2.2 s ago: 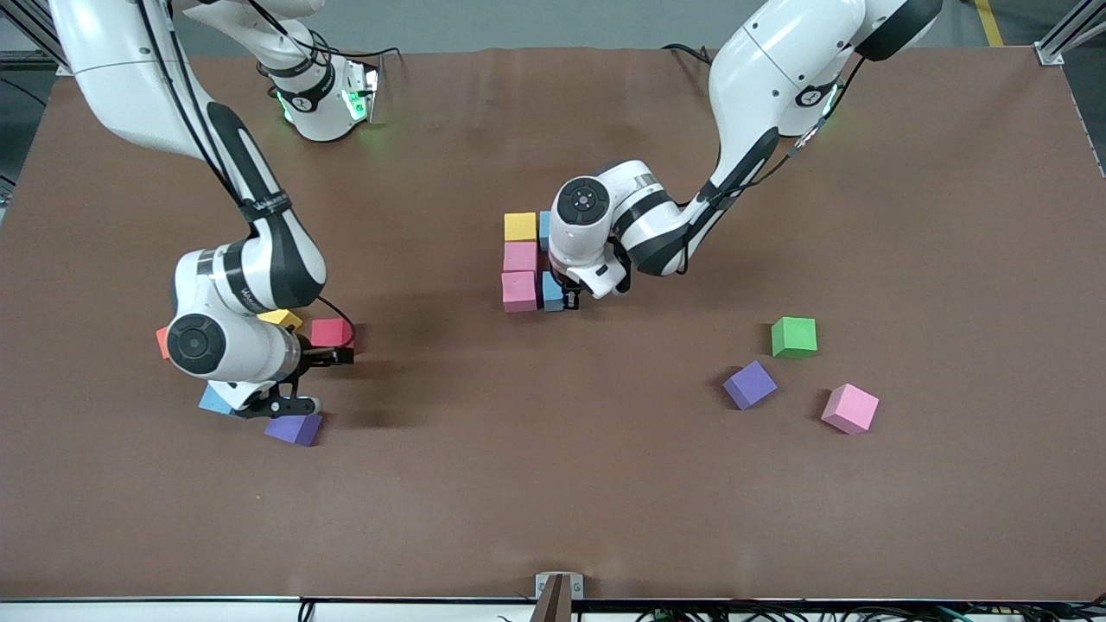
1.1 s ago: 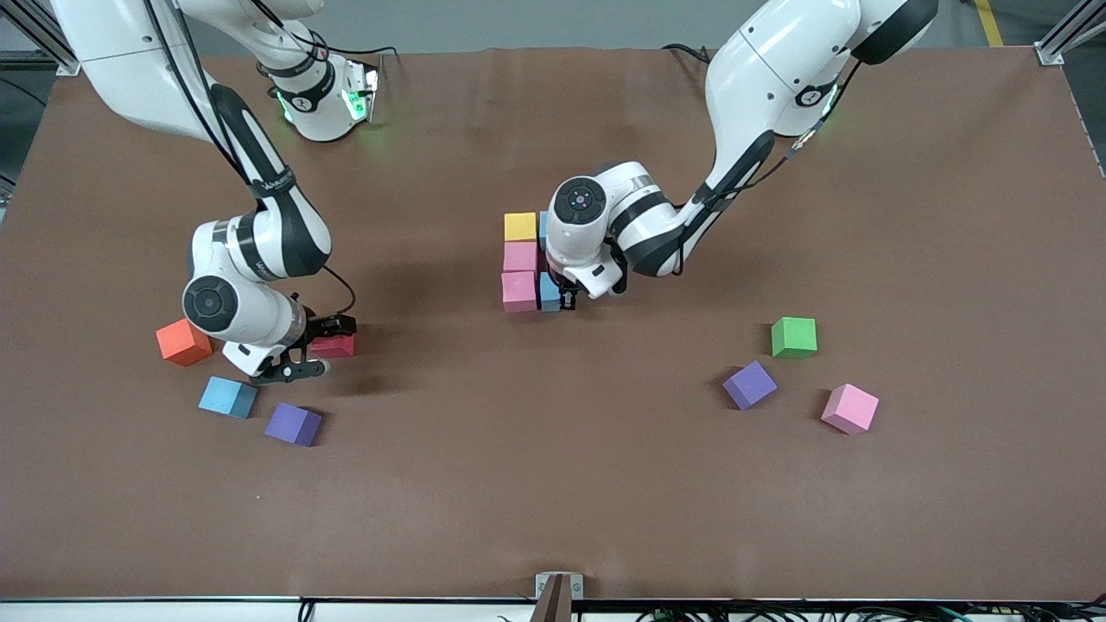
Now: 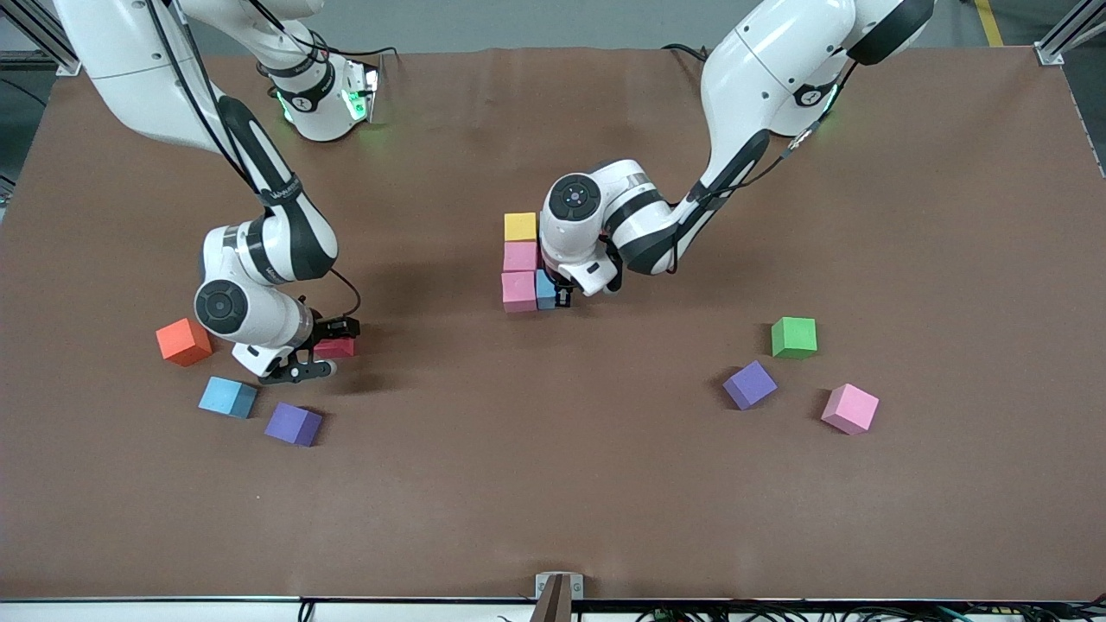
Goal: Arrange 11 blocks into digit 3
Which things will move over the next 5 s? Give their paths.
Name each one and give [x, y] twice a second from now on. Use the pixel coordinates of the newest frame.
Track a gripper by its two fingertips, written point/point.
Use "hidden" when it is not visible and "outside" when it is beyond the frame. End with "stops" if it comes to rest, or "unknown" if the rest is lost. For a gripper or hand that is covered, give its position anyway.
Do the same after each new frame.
red cube: [335, 340] [333, 345] [329, 360] [361, 367] [422, 364] [473, 359] [508, 351] [513, 346] [517, 341] stops
robot's left gripper: [561, 301]/[563, 277] [561, 301]/[562, 277] [559, 305]/[560, 279] [555, 314]/[559, 273] [559, 306]/[564, 264] [617, 339]/[629, 294] [701, 391]/[728, 351] [736, 418]/[773, 389] [741, 414]/[779, 388] [743, 404]/[781, 379] [745, 398]/[768, 382]
robot's right gripper: [310, 339]/[350, 333] [319, 341]/[347, 337] [307, 360]/[337, 356] [344, 369]/[375, 363] [407, 369]/[437, 363] [468, 346]/[497, 342] [491, 345]/[520, 342] [502, 339]/[531, 337] [504, 330]/[533, 327] stops

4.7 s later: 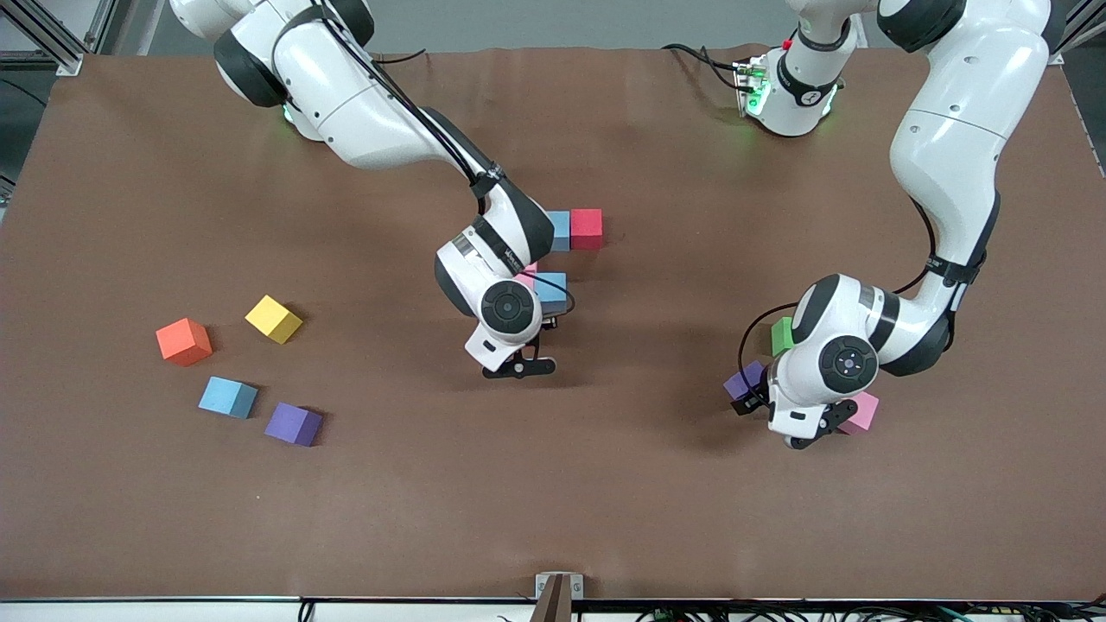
purple cube: [748, 385] [737, 382] [681, 354] [632, 326] [608, 315] [595, 301] [590, 297] [585, 294] stops
robot's left gripper: [743, 402]/[778, 378] [735, 398]/[758, 380] [680, 372]/[696, 347] [633, 344]/[641, 317] [614, 330]/[615, 303] [602, 312]/[600, 286] [595, 307]/[594, 281] [591, 304]/[590, 278] stops

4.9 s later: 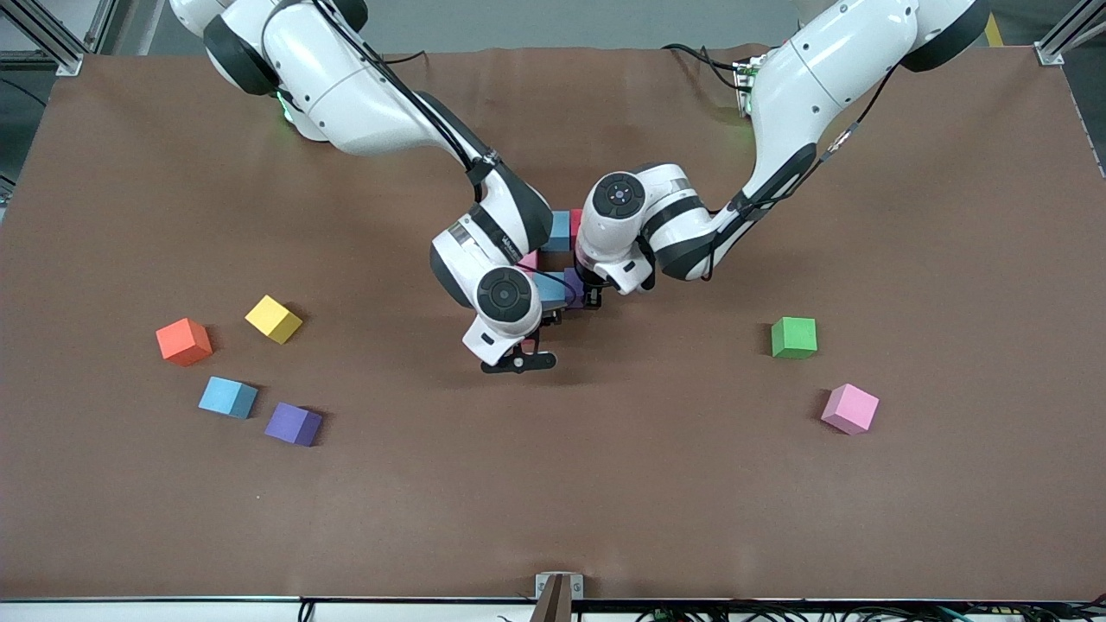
purple cube: [294, 423] [294, 423] [294, 423] [294, 423] [294, 423] [294, 424] [295, 424] [296, 425] [299, 427] [365, 421] [445, 394]
green cube: [793, 337] [793, 337] [793, 337] [793, 337] [793, 337] [793, 337] [793, 337] [793, 337] [793, 337] [796, 357] [747, 375]
robot's left gripper: [587, 302]/[588, 277] [588, 308]/[589, 268] [586, 301]/[587, 259] [640, 294]/[644, 246] [736, 340]/[753, 294] [794, 353]/[832, 322] [810, 351]/[857, 340] [778, 352]/[823, 348] [775, 340]/[818, 337] [780, 351]/[809, 348] [727, 383]/[756, 376]
robot's right gripper: [497, 325]/[542, 321] [471, 330]/[520, 328] [362, 368]/[414, 379] [294, 386]/[343, 404] [266, 417]/[313, 434] [263, 429]/[308, 443] [257, 426]/[303, 437] [267, 417]/[311, 426] [281, 419]/[310, 424] [338, 424]/[369, 421] [471, 371]/[500, 359]

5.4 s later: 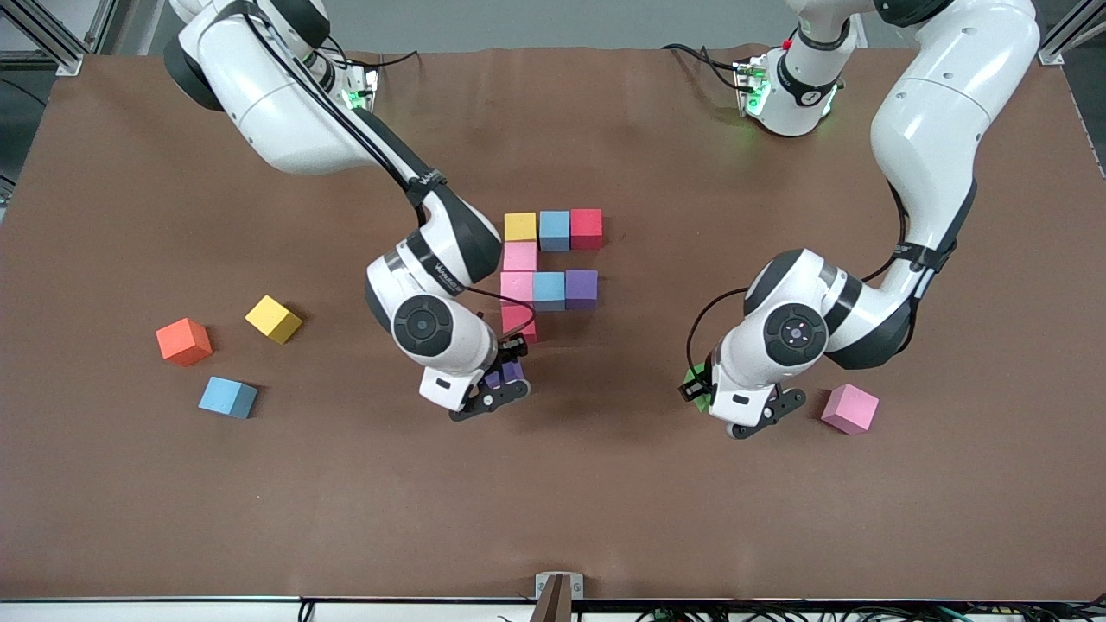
purple cube: [503, 373] [508, 369] [513, 365] [518, 361] stops
green cube: [707, 387] [699, 388] [692, 388] [684, 389] [683, 389] [675, 387] [669, 385] stops
robot's left gripper: [692, 390]/[718, 375] [689, 401]/[705, 375] [678, 399]/[691, 372] [672, 398]/[686, 372] [671, 398]/[685, 372] [666, 396]/[680, 370] [656, 399]/[666, 372] stops
robot's right gripper: [485, 369]/[513, 358] [501, 358]/[528, 348] [499, 357]/[526, 347] [499, 356]/[526, 347] [499, 354]/[525, 344] [498, 353]/[525, 344] [503, 360]/[531, 354] [505, 356]/[533, 351] stops

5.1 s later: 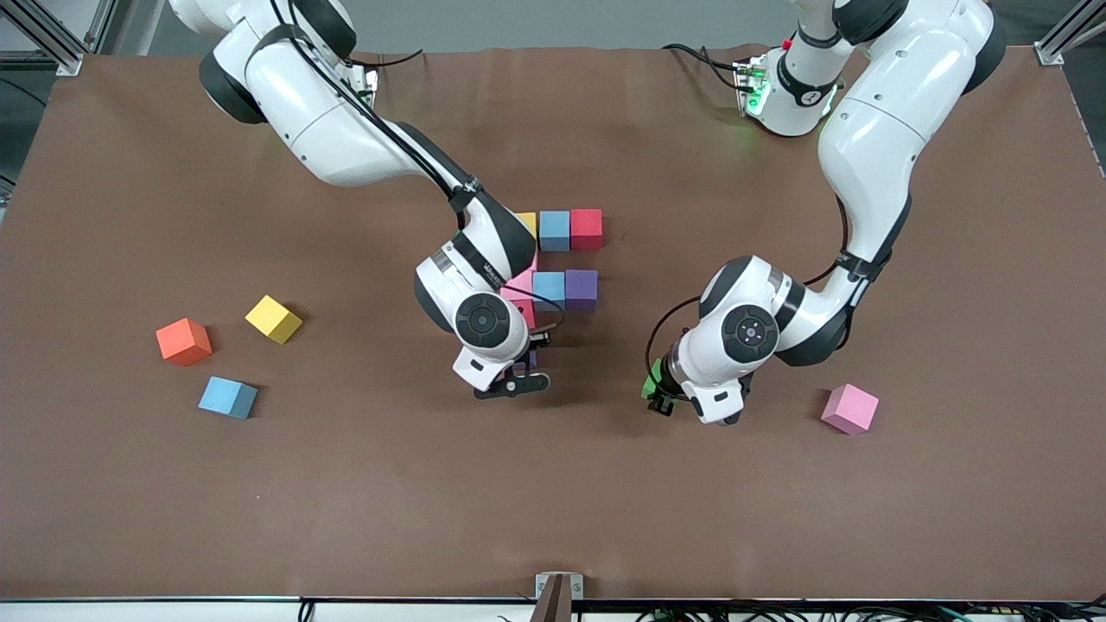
green cube: [664, 382] [664, 382] [664, 382] [661, 381] [643, 372] [599, 351] [579, 338] [571, 334] [566, 334] stops
robot's left gripper: [652, 399]/[662, 372] [653, 399]/[663, 372] [653, 399]/[663, 372] [652, 399]/[662, 372] [631, 391]/[639, 363] [589, 368]/[593, 340] [573, 352]/[572, 324] [568, 350]/[566, 323] [559, 349]/[557, 323] stops
robot's right gripper: [502, 349]/[530, 345] [505, 347]/[533, 343] [501, 347]/[540, 340] [478, 370]/[526, 366] [321, 408]/[373, 419] [203, 375]/[260, 394] [160, 370]/[218, 387] [89, 359]/[155, 373] [6, 306]/[82, 317] outside/[67, 292] [8, 278]/[78, 283]

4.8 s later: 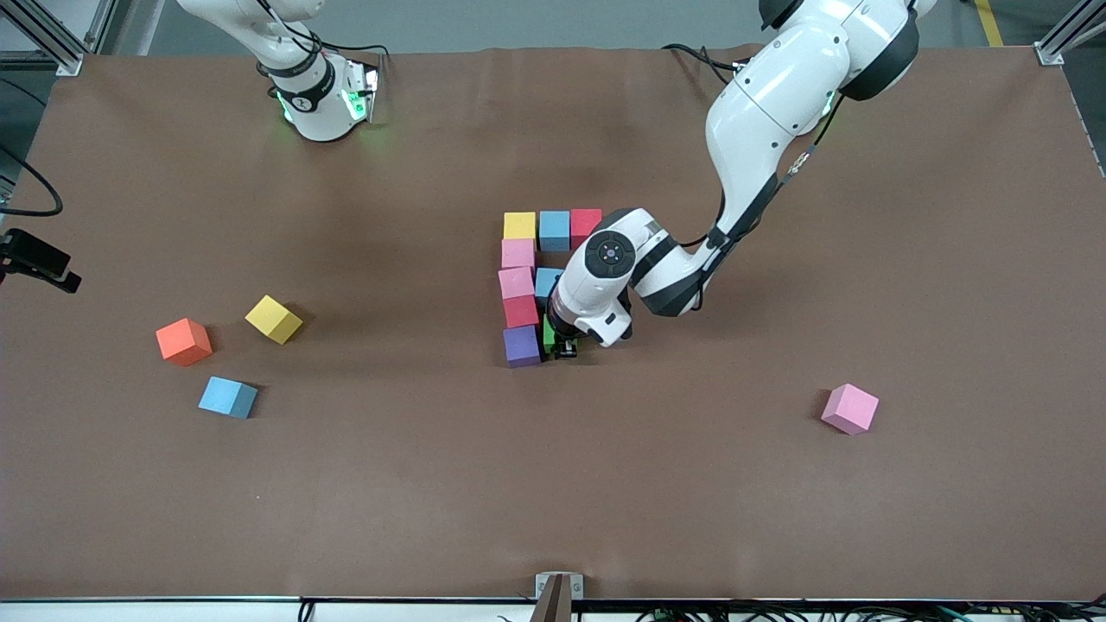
robot's right gripper: [3, 283]/[74, 287] [17, 276]/[86, 281] stops

